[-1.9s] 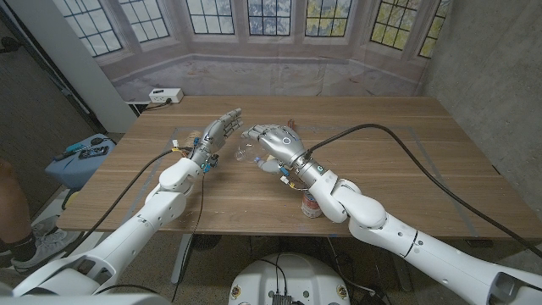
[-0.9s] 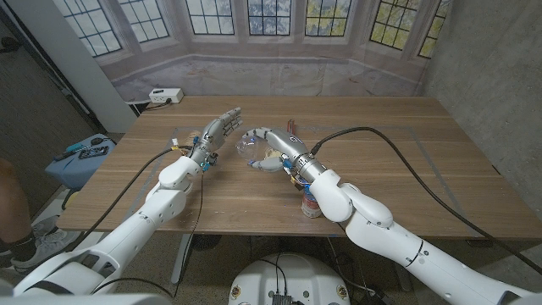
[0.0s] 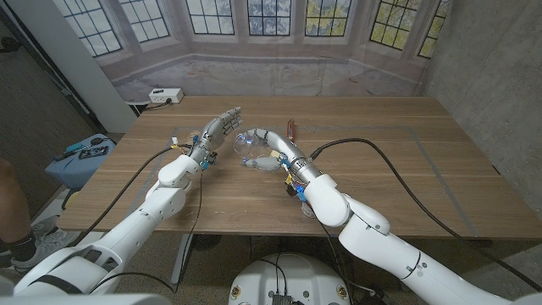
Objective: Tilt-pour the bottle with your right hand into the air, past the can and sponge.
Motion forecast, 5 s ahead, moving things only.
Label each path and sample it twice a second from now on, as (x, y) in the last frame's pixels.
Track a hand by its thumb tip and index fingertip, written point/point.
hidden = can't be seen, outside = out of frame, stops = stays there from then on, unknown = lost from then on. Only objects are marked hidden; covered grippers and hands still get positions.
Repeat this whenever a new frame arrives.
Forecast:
clear plastic bottle: (251, 149) (251, 150) (250, 151) (249, 154) (249, 156) (250, 160) (250, 163) (250, 165) (251, 168) (252, 172) (252, 174)
left robot hand: (234, 114)/(240, 108) (230, 109)/(236, 103) (228, 107)/(235, 101) (226, 106)/(232, 100) (225, 107)/(232, 100) (226, 109)/(233, 102) stops
right robot hand: (241, 164)/(241, 136) (239, 162)/(242, 135) (238, 161)/(243, 135) (236, 162)/(243, 138) (236, 164)/(243, 141) (236, 167)/(244, 145) (236, 170)/(245, 148) (237, 173)/(245, 150) (238, 175)/(246, 152) (239, 176)/(247, 155) (239, 178)/(248, 157)

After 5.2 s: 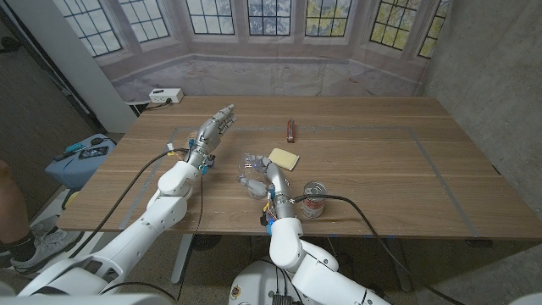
right robot hand: (239, 178)/(248, 158) (237, 179)/(246, 158) (236, 179)/(246, 158) (235, 180)/(246, 158) (234, 180)/(247, 158) (231, 179)/(247, 158) (228, 179)/(247, 157) (226, 178)/(246, 155) (225, 175)/(246, 153) (227, 172)/(248, 150) (232, 163)/(251, 146)

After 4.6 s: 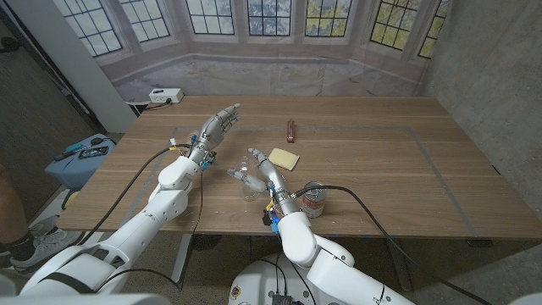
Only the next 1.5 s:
right robot hand: (228, 171)/(249, 150) (233, 160)/(251, 144) (239, 150)/(254, 139) (242, 143)/(255, 136)

